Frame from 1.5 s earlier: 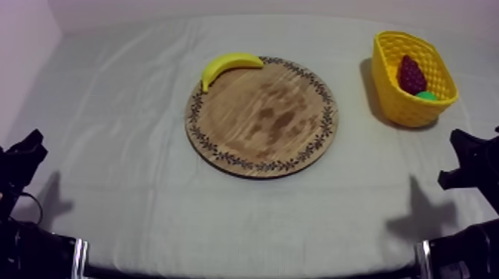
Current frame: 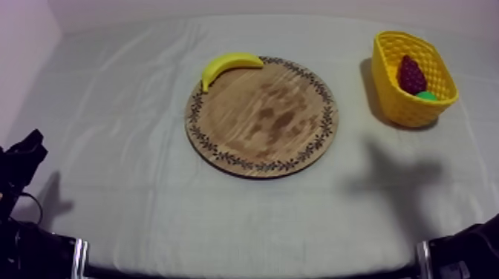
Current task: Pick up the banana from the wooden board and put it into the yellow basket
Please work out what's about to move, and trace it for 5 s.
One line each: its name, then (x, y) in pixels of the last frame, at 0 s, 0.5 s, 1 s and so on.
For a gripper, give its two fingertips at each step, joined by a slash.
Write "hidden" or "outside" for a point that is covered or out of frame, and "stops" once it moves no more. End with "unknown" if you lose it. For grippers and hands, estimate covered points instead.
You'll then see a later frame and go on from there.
robot's right gripper: outside outside outside outside/(267, 1) (233, 10)/(291, 12) (222, 33)/(275, 31) (212, 47)/(260, 42) (207, 55)/(253, 49) (210, 58)/(253, 51) (212, 65)/(255, 57) (208, 70)/(249, 59)

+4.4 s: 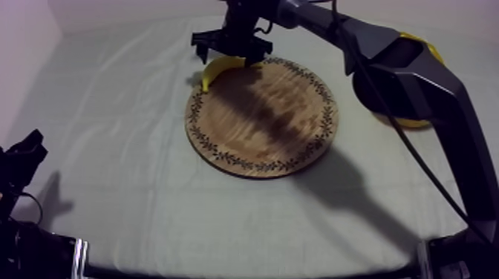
yellow banana: (228, 65) (227, 65) (225, 65) (226, 62) (241, 50) (299, 21) (394, 31) (407, 48) (405, 64) (403, 70) (403, 70)
robot's right gripper: (212, 64)/(255, 57) (208, 69)/(250, 59) (213, 73)/(243, 63) (227, 73)/(242, 68) (239, 61)/(254, 55) (297, 27)/(314, 21) (404, 46)/(419, 41) (438, 68)/(452, 65) (428, 71)/(445, 67) (454, 74)/(455, 73) (477, 101)/(478, 101)

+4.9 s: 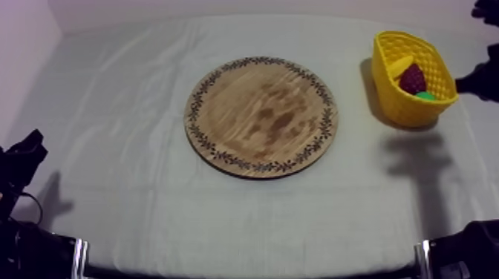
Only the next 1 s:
robot's right gripper: (476, 90)/(476, 90) (472, 132)/(473, 132) (459, 146)/(459, 146)

